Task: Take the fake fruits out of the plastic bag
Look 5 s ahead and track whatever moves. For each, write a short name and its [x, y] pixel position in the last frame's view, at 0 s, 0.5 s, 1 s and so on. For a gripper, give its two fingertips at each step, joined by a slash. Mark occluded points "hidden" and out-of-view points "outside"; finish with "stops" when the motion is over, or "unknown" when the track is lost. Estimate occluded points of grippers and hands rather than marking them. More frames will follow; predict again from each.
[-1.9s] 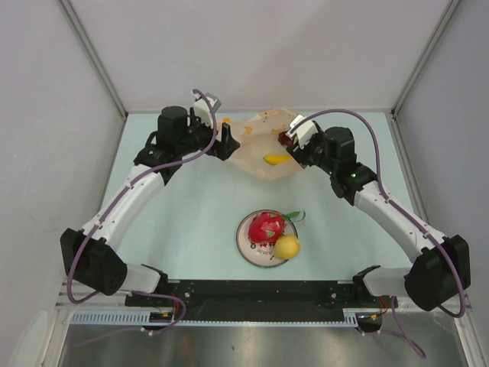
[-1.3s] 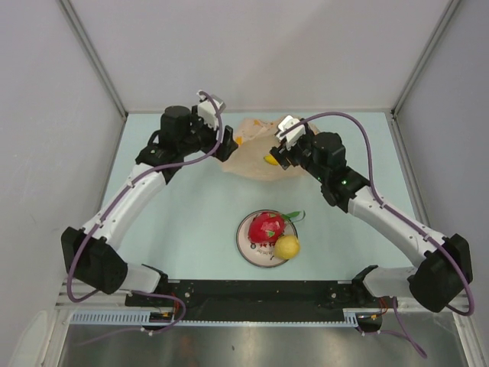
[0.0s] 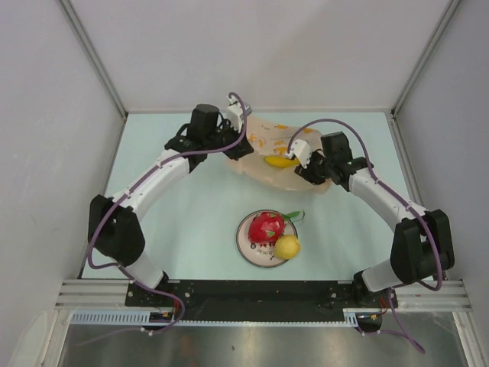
yellow banana: [283, 161] [283, 162] [283, 162] [283, 161] [285, 156] [287, 150] [284, 153] [268, 187] [240, 248] [245, 253] [254, 248]
robot's left gripper: [254, 150]/[254, 150] [258, 135]/[258, 135] [260, 134]/[260, 134] [264, 134]/[264, 134] [266, 135]/[266, 135] [267, 137]/[267, 137] [266, 136]/[266, 136] [256, 135]/[266, 140] [201, 157]/[218, 164] [179, 177]/[196, 182] [181, 183]/[197, 187]
robot's right gripper: [305, 179]/[310, 169] [288, 167]/[290, 163] [300, 178]/[302, 176] [290, 164]/[291, 161] [281, 162]/[285, 151] [284, 161]/[287, 154] [278, 145]/[282, 137] [274, 194]/[277, 184] [250, 254]/[250, 243] [235, 259]/[240, 250] [237, 249]/[244, 241]

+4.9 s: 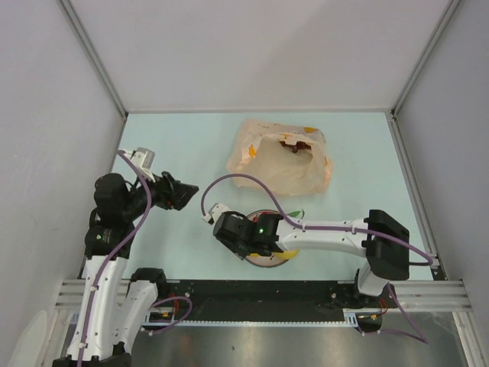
translucent plastic bag: [280, 157] [280, 157] [280, 157] [280, 157] [280, 157] [280, 157] [281, 157] [285, 155] [292, 150] [291, 152] [289, 152]
robot's left gripper: [181, 182]/[197, 186] [183, 186]/[198, 190] [183, 185]/[198, 189] [182, 185]/[197, 189] [182, 183]/[197, 188] [182, 153]/[199, 158] [241, 143]/[251, 161] [256, 163]/[256, 163] [274, 127]/[274, 127] [276, 129]/[276, 129] [278, 133]/[278, 133]
robot's right gripper: [238, 249]/[244, 240] [239, 247]/[246, 239] [242, 248]/[249, 241] [240, 255]/[252, 242] [228, 271]/[238, 248] [236, 180]/[255, 157] [290, 171]/[309, 159] [290, 160]/[306, 152] [307, 143]/[325, 137] [293, 154]/[298, 151] [293, 157]/[306, 149]

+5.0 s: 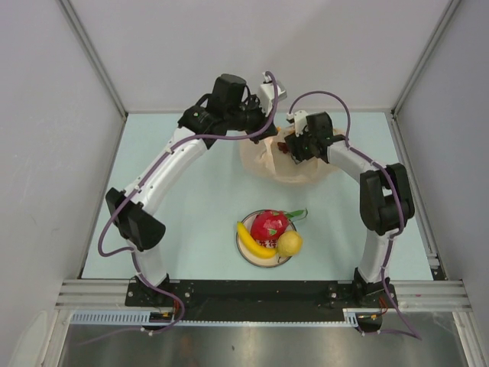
translucent plastic bag: [289, 152] [289, 149] [289, 145] [290, 139] [290, 130] [290, 136] [287, 141] stops
dark red grape bunch: [292, 147] [296, 138] [300, 130] [297, 138] [288, 159] [269, 213] [262, 244] hidden hidden hidden [270, 248]
robot's left gripper: [278, 133]/[278, 133] [279, 140]/[279, 140] [280, 140]/[280, 140] [279, 131]/[279, 131] [260, 109]/[276, 121] [198, 125]/[222, 144] [176, 150]/[200, 167] [181, 156]/[204, 174] [185, 159]/[208, 176] [188, 159]/[209, 176] [190, 161]/[211, 177]
robot's right gripper: [293, 157]/[306, 149] [291, 149]/[298, 144] [302, 131]/[302, 131] [306, 114]/[306, 114] [295, 152]/[295, 152] [272, 208]/[272, 208] [262, 232]/[262, 232] [265, 237]/[265, 237] [272, 238]/[272, 237] [275, 235]/[274, 235] [276, 231]/[273, 225]

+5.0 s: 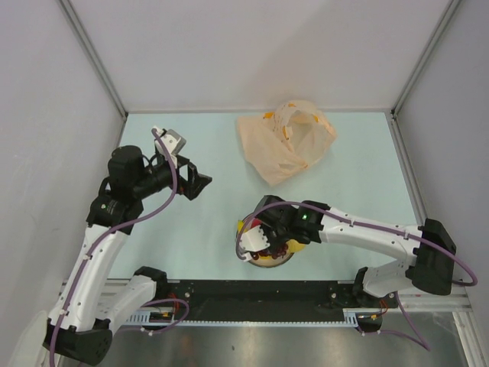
dark red grape bunch: [270, 248] [270, 250] [270, 251] [271, 264] [270, 274] stops
yellow lemon: [294, 241] [297, 241] [298, 240] [331, 249] [379, 266] [378, 269] [373, 267] [373, 263] [377, 252] [390, 260] [390, 265]
robot's left gripper: [190, 161]/[211, 177] [191, 163]/[212, 179] [205, 196]/[219, 213] [232, 248]/[241, 257] [235, 254]/[245, 264] [237, 235]/[248, 247] [234, 223]/[247, 233] [229, 219]/[243, 227] [235, 258]/[246, 265] [244, 267]/[254, 281] [251, 271]/[251, 271]
robot's right gripper: [276, 231]/[273, 225] [277, 233]/[271, 221] [280, 228]/[275, 214] [281, 213]/[280, 198] [325, 225]/[331, 206] [363, 247]/[385, 232] [371, 265]/[384, 242] [368, 269]/[373, 260] [355, 224]/[356, 221] [351, 230]/[361, 216] [373, 252]/[388, 237]

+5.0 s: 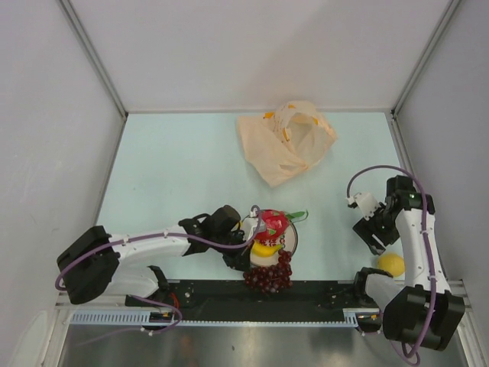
dark red grape bunch: [270, 274] [268, 273] [266, 273] [251, 246] [237, 175] [223, 158] [217, 155] [226, 163] [269, 197] [290, 212] [281, 226]
yellow lemon: [390, 265] [390, 265] [387, 260] hidden hidden [291, 245] [283, 248] stops
robot's left gripper: [251, 271]/[251, 271] [249, 265]/[249, 265] [246, 257]/[246, 257] [249, 231]/[249, 231] [232, 159]/[232, 159] [212, 137]/[212, 137] [205, 137]/[205, 137] [209, 140]/[209, 140] [265, 177]/[265, 177] [292, 196]/[292, 196] [280, 210]/[280, 210]
robot's right gripper: [373, 252]/[388, 237] [386, 263]/[399, 240] [388, 275]/[397, 252] [373, 235]/[376, 215] [307, 240]/[304, 218] [295, 253]/[290, 233] [285, 260]/[278, 242] [290, 259]/[283, 235] [315, 229]/[323, 203] [341, 210]/[364, 192] [340, 208]/[364, 193]

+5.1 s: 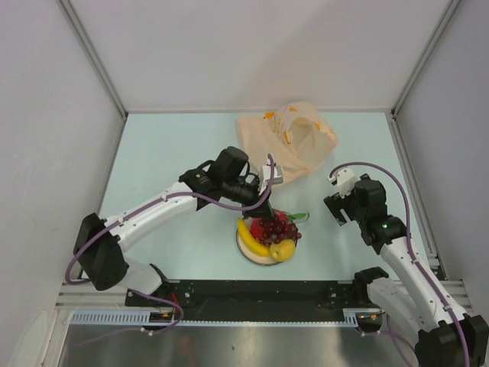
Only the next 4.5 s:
dark red grape bunch: [278, 230] [272, 234] [257, 243] [256, 246] [256, 246] [256, 245] [260, 243] [265, 241] stops
robot's left gripper: [274, 217]/[274, 217] [262, 222]/[263, 224] [258, 222]/[261, 232] [259, 218]/[264, 233] [251, 224]/[255, 242] [254, 238]/[254, 239] [262, 231]/[262, 231] [266, 229]/[266, 231] [266, 211]/[270, 233] [207, 141]/[228, 158]
robot's right gripper: [339, 208]/[363, 193] [334, 210]/[356, 194] [329, 212]/[350, 194] [327, 214]/[347, 195] [329, 213]/[349, 195] [330, 213]/[351, 196] [329, 213]/[350, 195] [329, 215]/[350, 197] [329, 212]/[350, 194] [316, 177]/[338, 160]

